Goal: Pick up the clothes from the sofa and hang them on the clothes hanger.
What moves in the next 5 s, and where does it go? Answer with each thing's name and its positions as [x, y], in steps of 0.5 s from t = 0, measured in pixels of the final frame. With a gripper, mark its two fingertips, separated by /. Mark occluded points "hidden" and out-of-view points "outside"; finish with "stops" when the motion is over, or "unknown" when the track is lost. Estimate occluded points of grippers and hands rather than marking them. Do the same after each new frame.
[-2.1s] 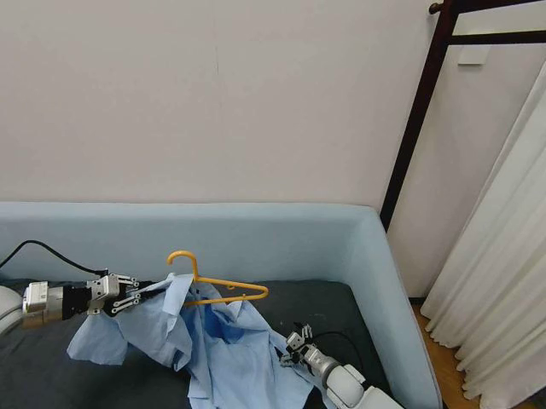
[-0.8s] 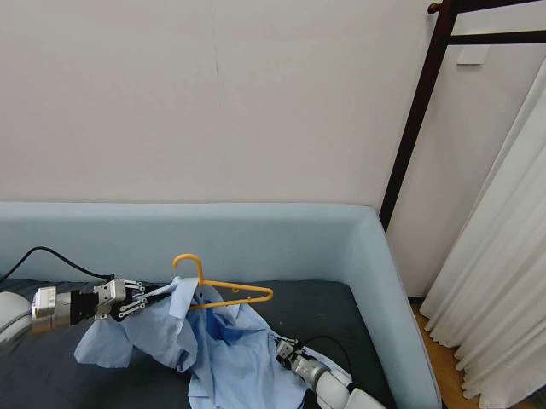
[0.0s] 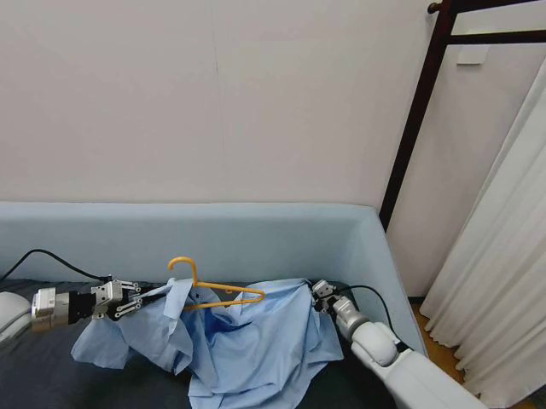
light blue shirt: [220, 337] [229, 328] [239, 319] [239, 296] [230, 263] [235, 252] [260, 267] [290, 267] [300, 256] [313, 268] [319, 274]
orange plastic hanger: [197, 292] [199, 293] [202, 295] [210, 240] [208, 186] [225, 185] [264, 211] [293, 201] [307, 181] [326, 199] [335, 208]
robot's left gripper: [162, 291]/[163, 294] [160, 294]/[160, 297] [162, 296]/[163, 299] [186, 242]/[187, 244] [170, 190]/[172, 193] [184, 189]/[185, 191] [230, 221]/[231, 223] [263, 202]/[264, 204] [272, 181]/[273, 184] [290, 205]/[291, 207] [299, 208]/[300, 211]
robot's right gripper: [310, 281]/[310, 281] [326, 242]/[325, 242] [326, 224]/[326, 224] [296, 223]/[296, 223] [293, 256]/[293, 257] [323, 279]/[309, 293] [327, 297]/[297, 321] [346, 305]/[316, 332] [349, 278]/[314, 299] [397, 228]/[358, 232] [399, 221]/[371, 223]

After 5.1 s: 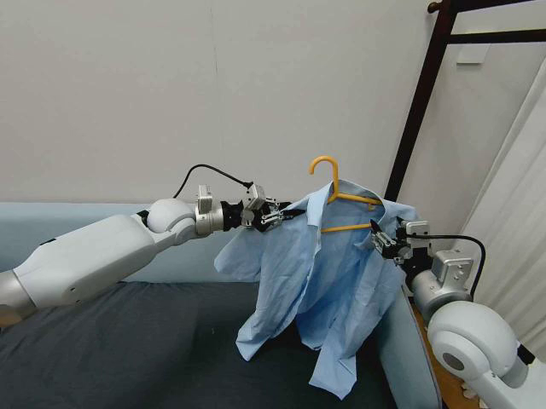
light blue shirt: [319, 274] [321, 273] [337, 268] [337, 267] [328, 268] [331, 280] [334, 291] [340, 287] [346, 283] [352, 279] [367, 260]
orange plastic hanger: [336, 209] [340, 207] [346, 207] [344, 200] [327, 201] [331, 219] [335, 237] [338, 230] [340, 224] [342, 217] [367, 185]
robot's left gripper: [300, 209]/[301, 211] [302, 208]/[303, 210] [304, 206]/[305, 208] [306, 199]/[307, 202] [289, 199]/[290, 202] [292, 218]/[293, 220] [298, 231]/[298, 234] [301, 233]/[302, 236] [300, 222]/[301, 224] [285, 188]/[287, 204] [276, 186]/[300, 219]
robot's right gripper: [396, 221]/[374, 223] [389, 220]/[388, 220] [371, 214]/[371, 214] [366, 226]/[356, 231] [377, 205]/[347, 228] [418, 191]/[394, 220] [401, 225]/[385, 252] [388, 244]/[383, 254] [384, 243]/[383, 246] [386, 228]/[384, 230] [406, 201]/[404, 203]

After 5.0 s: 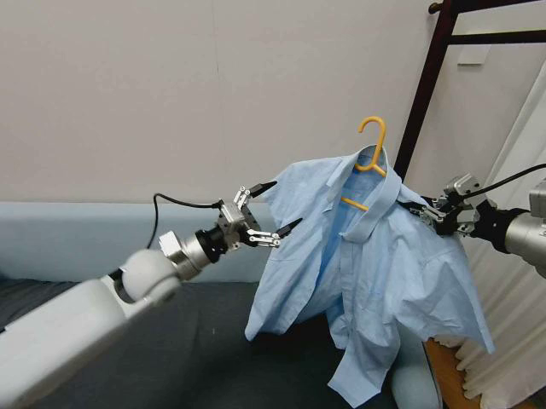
light blue shirt: [367, 260] [374, 264] [379, 266] [382, 265] [389, 265] [385, 256] [404, 261] [425, 263] [433, 228] [433, 196] [432, 185]
orange plastic hanger: [367, 185] [363, 189] [360, 191] [365, 187] [371, 183] [374, 174] [411, 171] [448, 170] [465, 127] [469, 88] [469, 78]
robot's left gripper: [276, 186]/[300, 219] [302, 190]/[328, 203] [312, 203]/[319, 207] [310, 204]/[310, 204] [300, 227]/[300, 228] [298, 224]/[305, 228] [229, 245]/[258, 251] [191, 286]/[229, 284] [190, 297]/[230, 295] stops
robot's right gripper: [406, 201]/[404, 203] [400, 208]/[397, 209] [400, 209]/[397, 211] [400, 210]/[397, 212] [415, 195]/[412, 197] [410, 192]/[407, 193] [440, 194]/[437, 195] [498, 185]/[494, 185] [483, 151]/[479, 152] [496, 101]/[492, 102] [497, 97]/[493, 99]

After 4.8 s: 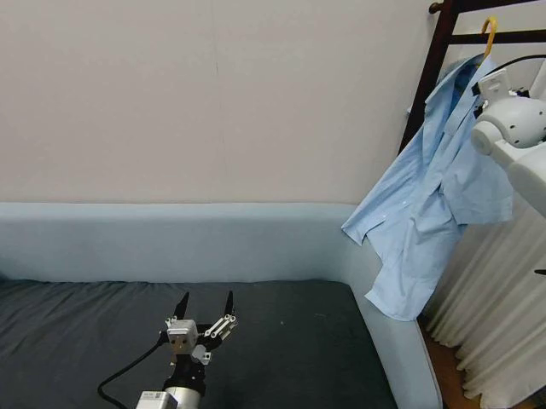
light blue shirt: [433, 186] [430, 185] [431, 186] [429, 182] [427, 184] [425, 188] [422, 192] stops
orange plastic hanger: [471, 78] [467, 78] [468, 78] [470, 84] [469, 86] [467, 87] stops
robot's left gripper: [189, 297]/[229, 295] [190, 298]/[230, 295] [191, 303]/[231, 301] [192, 304]/[232, 302] [168, 315]/[210, 309] [160, 325]/[203, 320] [161, 337]/[205, 333] stops
robot's right gripper: [500, 96]/[496, 98] [489, 107]/[485, 108] [490, 82]/[464, 91] [499, 56]/[447, 74] [471, 162]/[427, 169] [454, 265]/[413, 268] [451, 323]/[405, 326] [449, 328]/[403, 331] stops

